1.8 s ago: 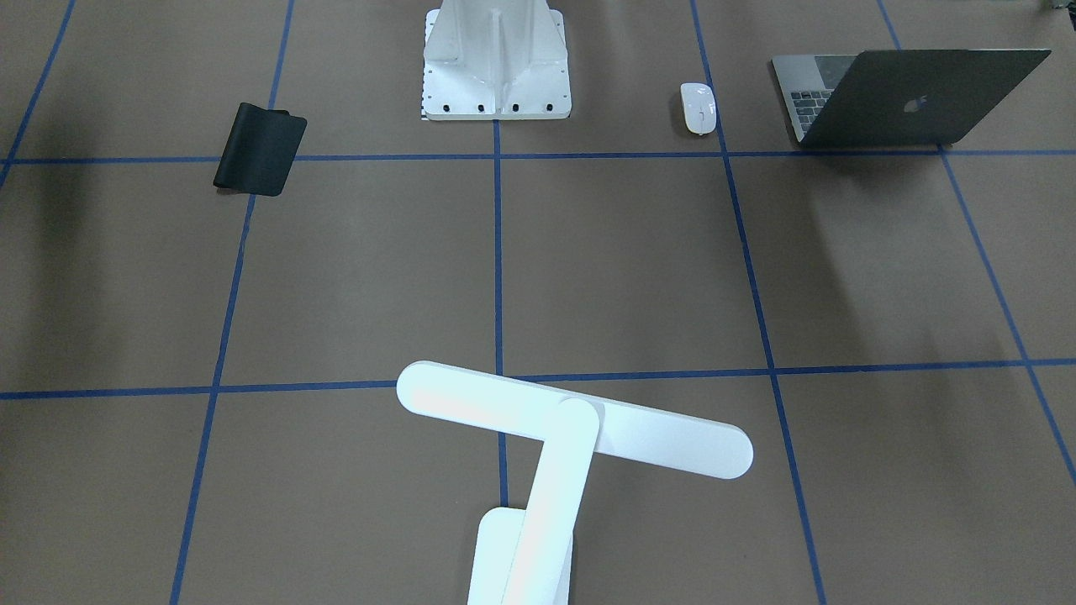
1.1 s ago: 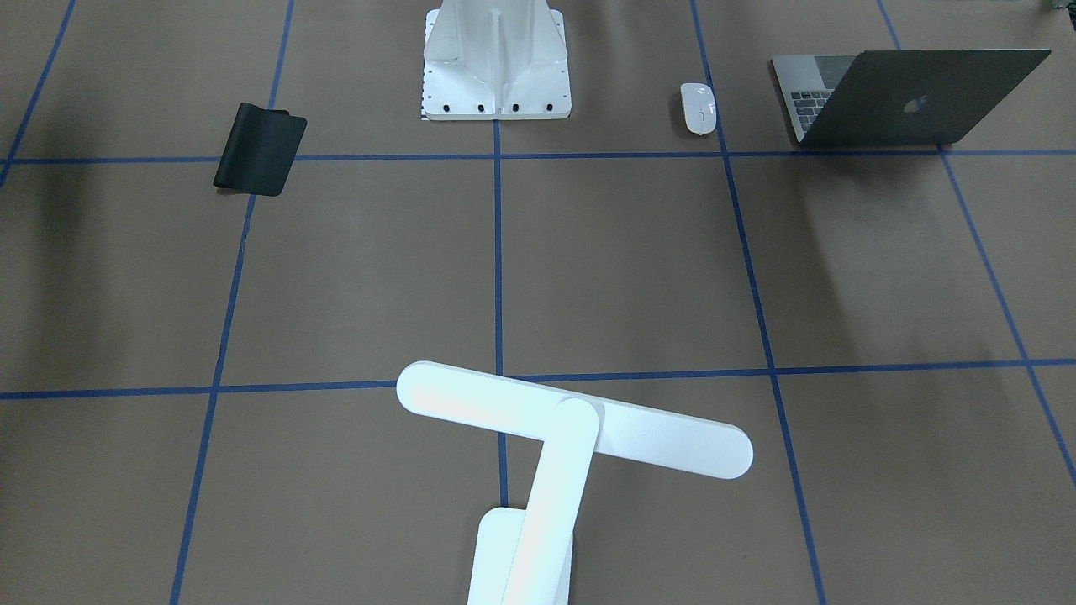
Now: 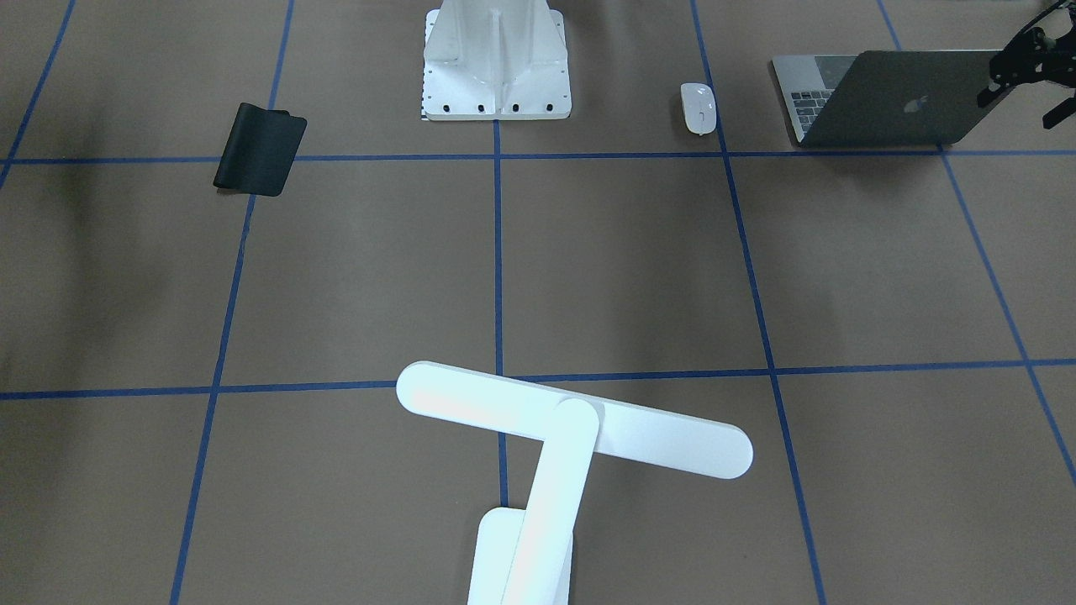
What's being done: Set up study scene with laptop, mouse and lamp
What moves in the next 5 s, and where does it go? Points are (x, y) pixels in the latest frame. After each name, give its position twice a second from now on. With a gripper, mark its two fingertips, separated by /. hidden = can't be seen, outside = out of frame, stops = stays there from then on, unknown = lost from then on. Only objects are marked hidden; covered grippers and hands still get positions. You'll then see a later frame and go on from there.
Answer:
robot's left gripper: (1042, 123)/(982, 103) (1012, 107)/(954, 79) (966, 97)/(914, 62) (928, 86)/(882, 44) (921, 87)/(882, 40) (920, 80)/(886, 31) (903, 77)/(874, 26) (900, 77)/(874, 26) (902, 77)/(882, 24) (899, 80)/(884, 28) (896, 88)/(882, 38)
robot's right gripper: outside (25, 174)/outside (57, 131)/outside (96, 118)/(41, 148) (133, 123)/(81, 152) (134, 127)/(84, 155) stops

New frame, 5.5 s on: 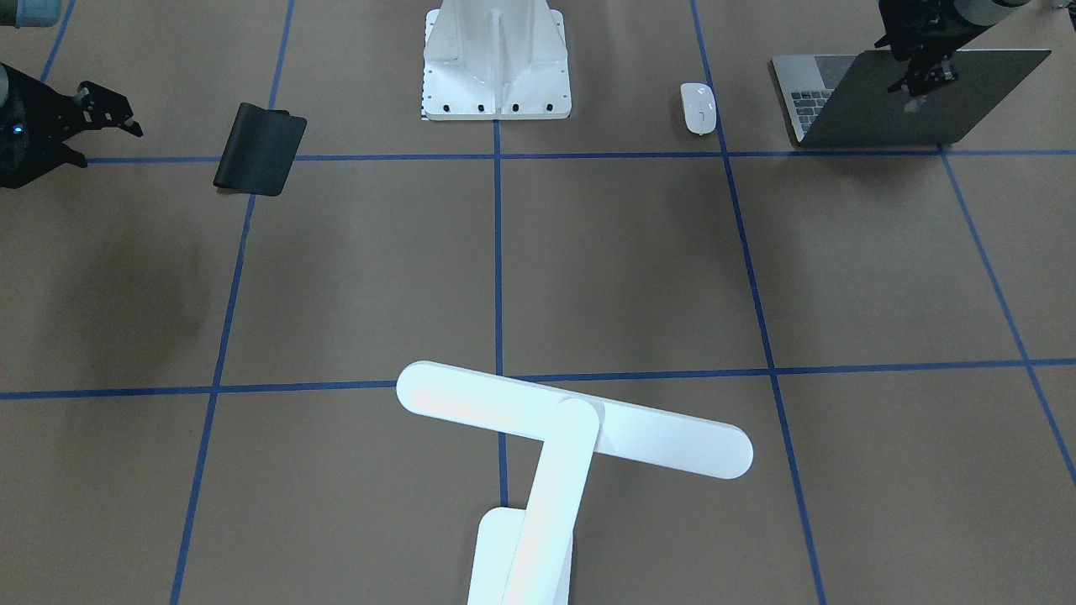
grey laptop: (901, 96) (901, 96) (901, 96) (898, 93) (886, 85) (883, 81) (884, 84) (887, 88) (890, 91) (896, 92) (902, 92)
robot's left gripper: (893, 87)/(882, 45) (892, 85)/(882, 48) (889, 78)/(883, 58) (887, 75)/(884, 65) (893, 72)/(892, 70) (894, 72)/(894, 70) (895, 72)/(894, 69) (898, 70)/(897, 67) (900, 66)/(899, 64) (906, 65)/(905, 62) (915, 60)/(915, 57)

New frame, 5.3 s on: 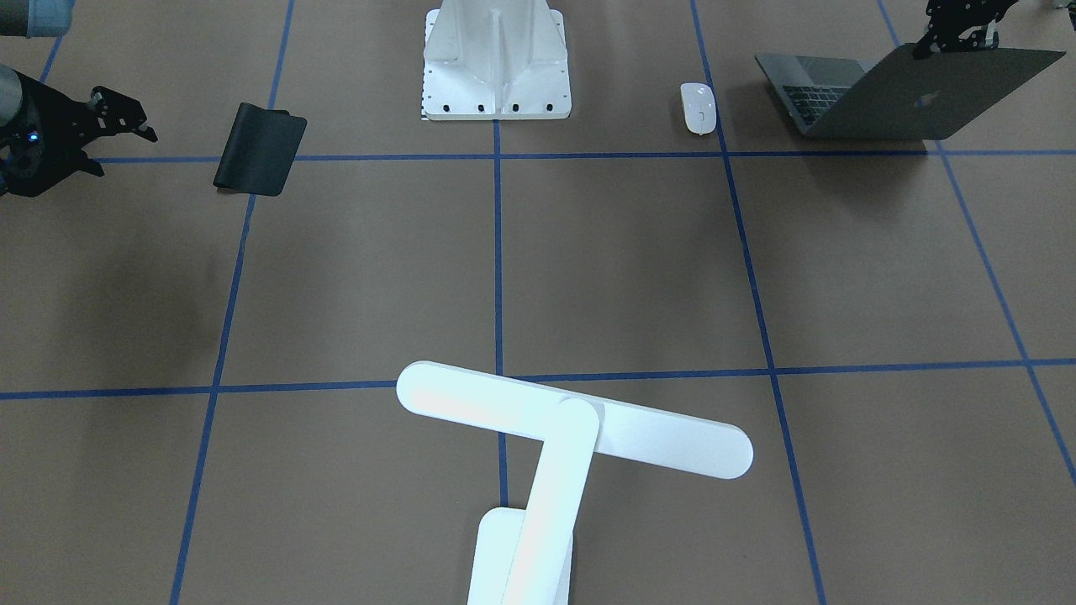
grey laptop: (904, 92) (908, 96) (907, 108) (906, 121) (900, 140) (892, 171) (854, 200) (812, 229) (776, 243) (742, 251) (721, 275)
robot's left gripper: (919, 55)/(919, 53) (922, 56)/(922, 54) (922, 65)/(921, 62) (913, 76)/(911, 73) (904, 90)/(903, 88) (897, 123)/(896, 121) (869, 158)/(868, 155) (819, 192)/(818, 189) (757, 199)/(756, 196) (725, 210)/(724, 207) (702, 237)/(701, 234)

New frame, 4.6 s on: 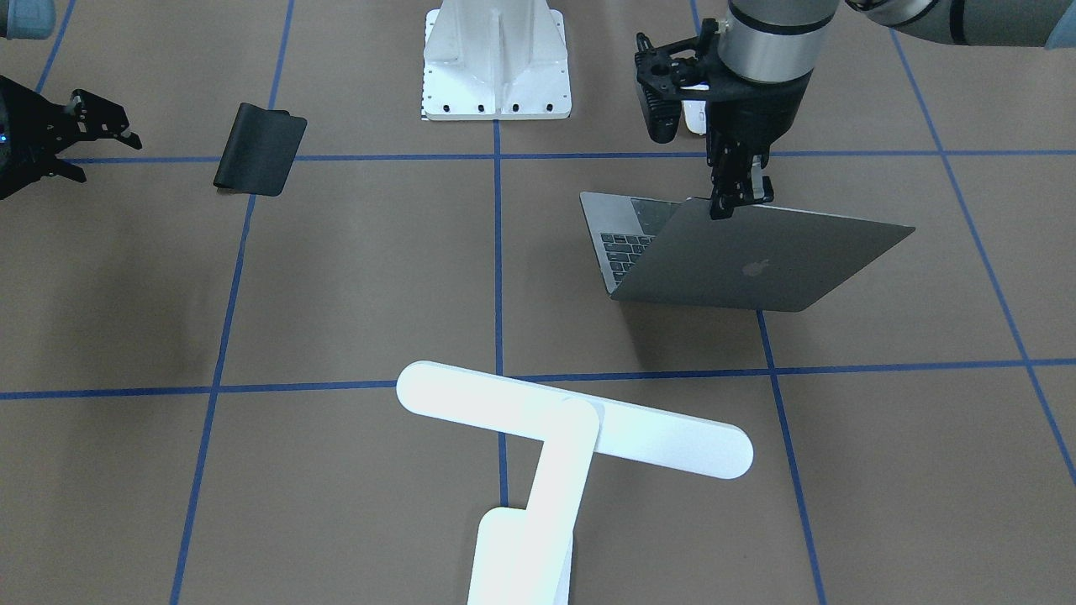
grey laptop: (736, 252) (718, 280) (699, 306) (684, 317) (669, 329) (661, 332) (657, 332) (653, 331) stops
robot's left gripper: (718, 214)/(718, 211) (700, 242)/(699, 239) (657, 267)/(656, 264) (630, 292)/(630, 289) (616, 316)/(615, 313) (610, 317)/(609, 314) (596, 315)/(596, 313) (595, 315)/(595, 313) (593, 315)/(592, 310) (592, 316)/(590, 303) (593, 313)/(591, 297)

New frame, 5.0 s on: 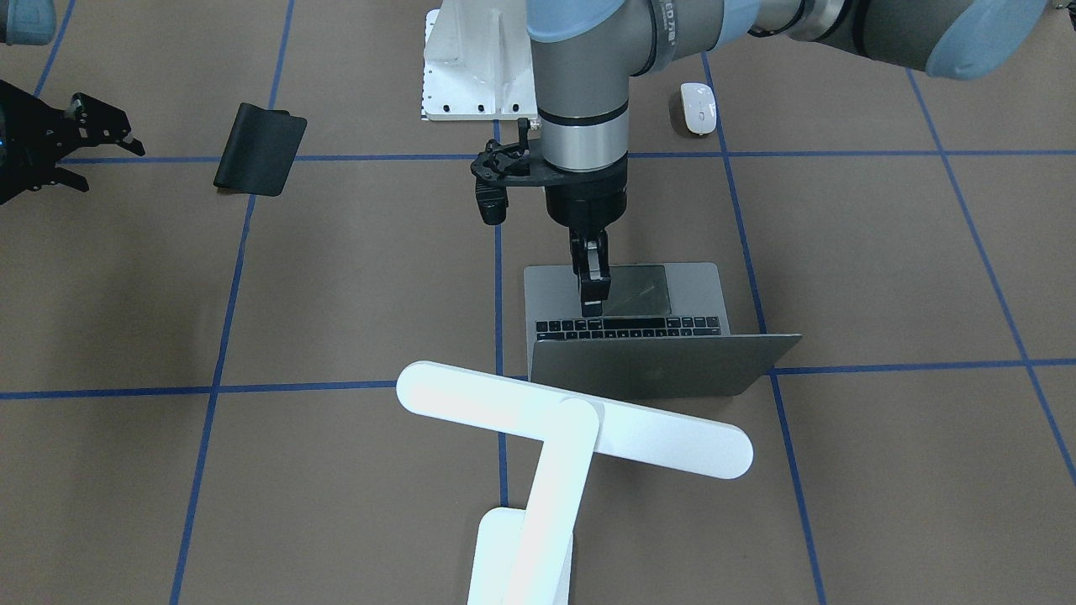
robot's left gripper: (592, 313)/(590, 298) (608, 295)/(605, 274) (674, 249)/(658, 216) (779, 175)/(744, 144) (828, 115)/(767, 93) (823, 115)/(761, 109) (791, 127)/(733, 126) (780, 123)/(723, 122) stops
robot's right gripper: (141, 151)/(89, 184) (156, 157)/(106, 190) (184, 169)/(134, 195) (228, 161)/(181, 179) (246, 135)/(200, 149) (236, 120)/(189, 132) (245, 113)/(198, 124) (251, 111)/(204, 121) (249, 115)/(202, 125) (259, 137)/(212, 145) (258, 143)/(215, 150)

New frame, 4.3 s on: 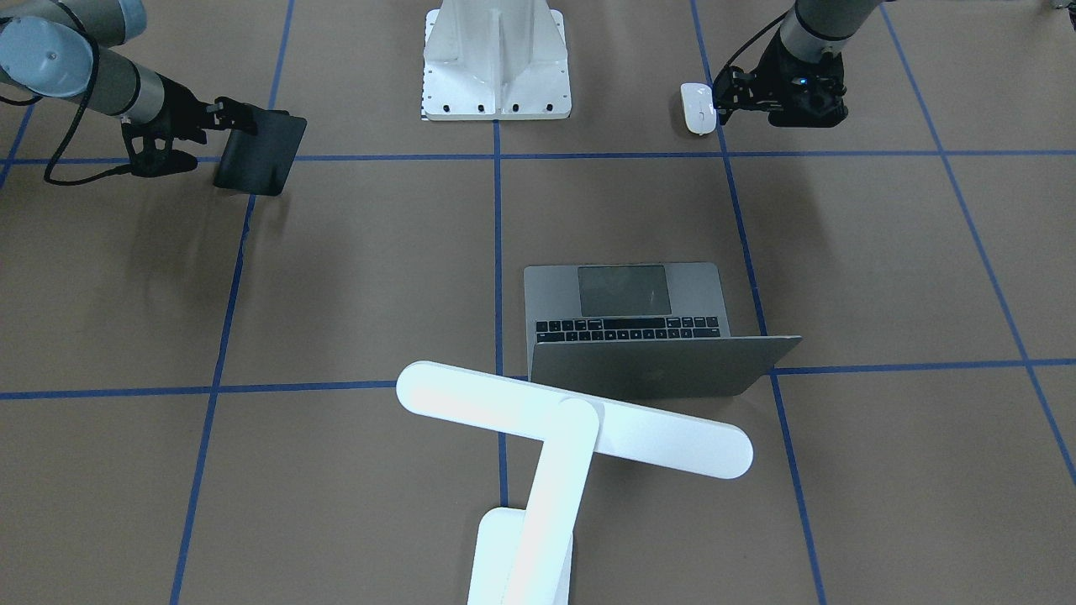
robot's right gripper: (254, 130)/(207, 139) (260, 141)/(217, 149) (258, 143)/(214, 149) (257, 144)/(213, 150) (267, 150)/(225, 155) (265, 161)/(222, 167) (261, 154)/(218, 161) (260, 148)/(219, 155) (255, 143)/(213, 150) stops

